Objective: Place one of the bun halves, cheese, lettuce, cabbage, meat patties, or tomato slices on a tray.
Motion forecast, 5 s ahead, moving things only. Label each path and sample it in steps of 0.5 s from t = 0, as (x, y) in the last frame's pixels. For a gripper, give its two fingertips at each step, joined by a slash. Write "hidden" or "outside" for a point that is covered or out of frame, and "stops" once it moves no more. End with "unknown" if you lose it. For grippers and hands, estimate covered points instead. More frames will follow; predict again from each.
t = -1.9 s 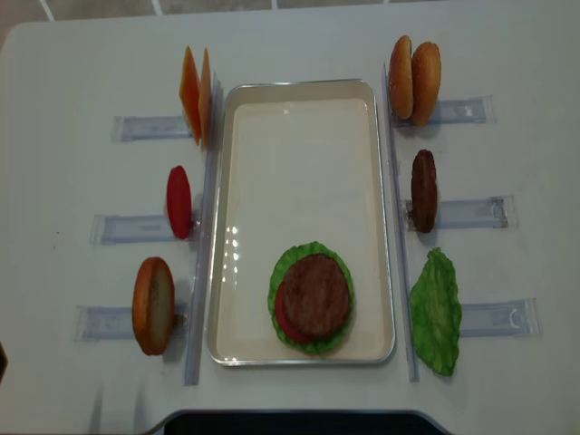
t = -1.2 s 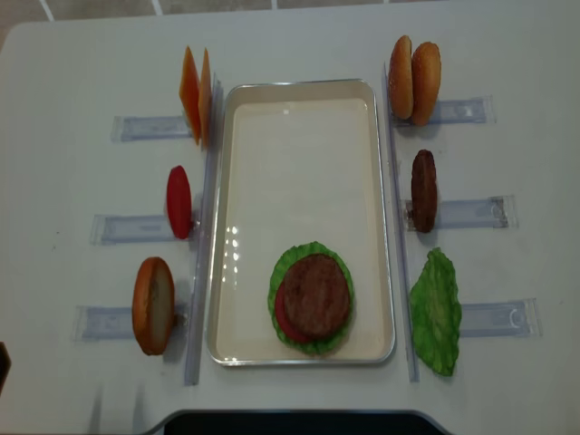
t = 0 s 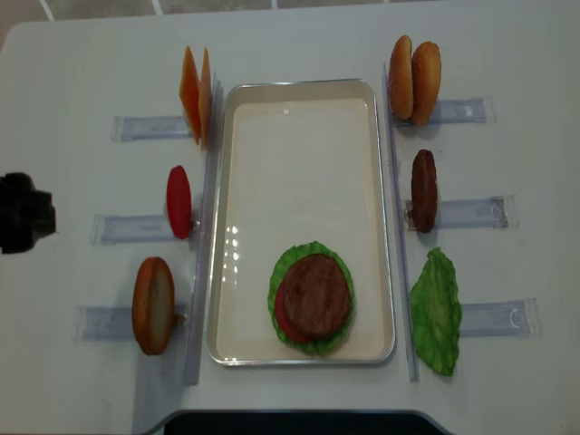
black robot gripper: (31, 248)/(54, 230) (28, 174)/(74, 167) (46, 151)/(91, 143) (68, 109)/(109, 102) (97, 82)/(134, 75) (113, 56)/(148, 49) (123, 63)/(159, 57) (172, 63)/(208, 59) (183, 61)/(220, 58) (191, 79)/(226, 77) (196, 92)/(225, 91)

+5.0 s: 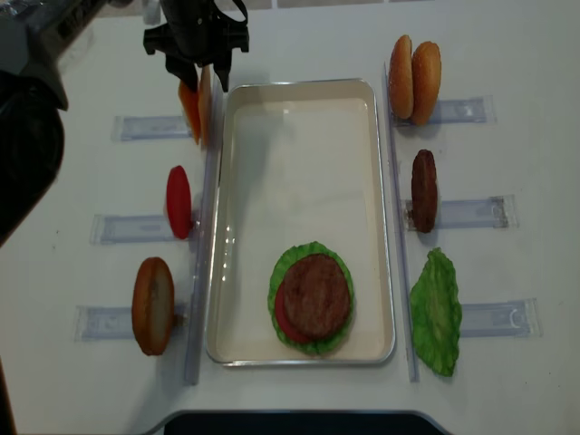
orange cheese slice: (205, 98) (204, 100) (202, 104) (214, 89) (250, 78) (285, 109) (310, 154) (315, 205) (322, 257) (322, 280) (318, 283)
black robot gripper: (196, 92)/(227, 92) (198, 93)/(214, 93) (198, 97)/(207, 98) (210, 76)/(218, 76) (247, 65)/(253, 66) (282, 97)/(289, 98) (305, 142)/(312, 143) (309, 194)/(316, 193) (314, 248)/(321, 246) (314, 272)/(321, 270) (311, 276)/(317, 274)

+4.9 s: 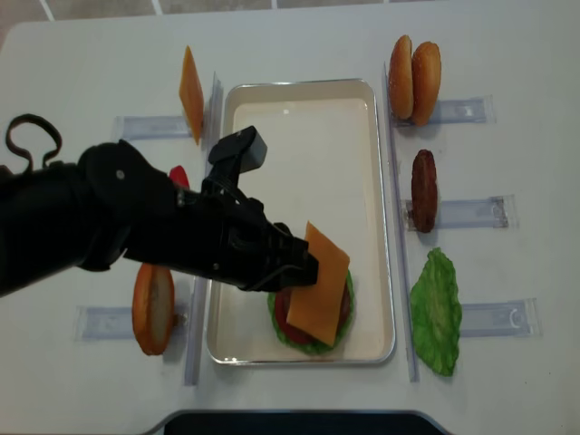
orange cheese slice: (318, 284) (320, 278) (319, 278) (317, 292) (311, 294) (310, 296) stops
black robot gripper: (311, 276)/(317, 275) (312, 272)/(319, 269) (311, 273)/(318, 270) (308, 285)/(316, 282) (294, 287)/(317, 277) (282, 267)/(304, 256) (270, 248)/(291, 235) (190, 192)/(217, 185) (100, 136)/(133, 135) (52, 151)/(87, 147) (40, 198)/(71, 193)

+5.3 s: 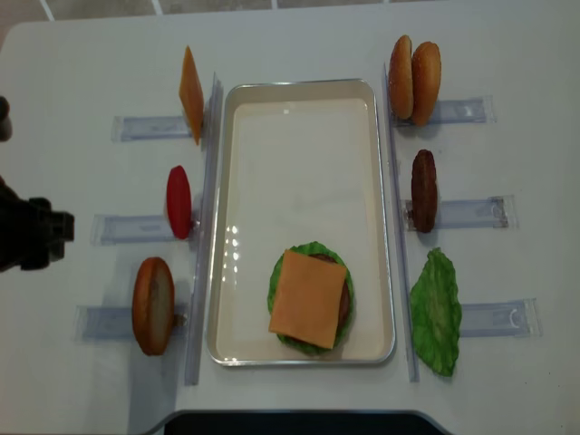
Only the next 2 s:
black robot gripper: (45, 266)/(63, 256) (33, 348)/(55, 324) (28, 369)/(33, 311) (15, 413)/(27, 339) (4, 430)/(18, 345)

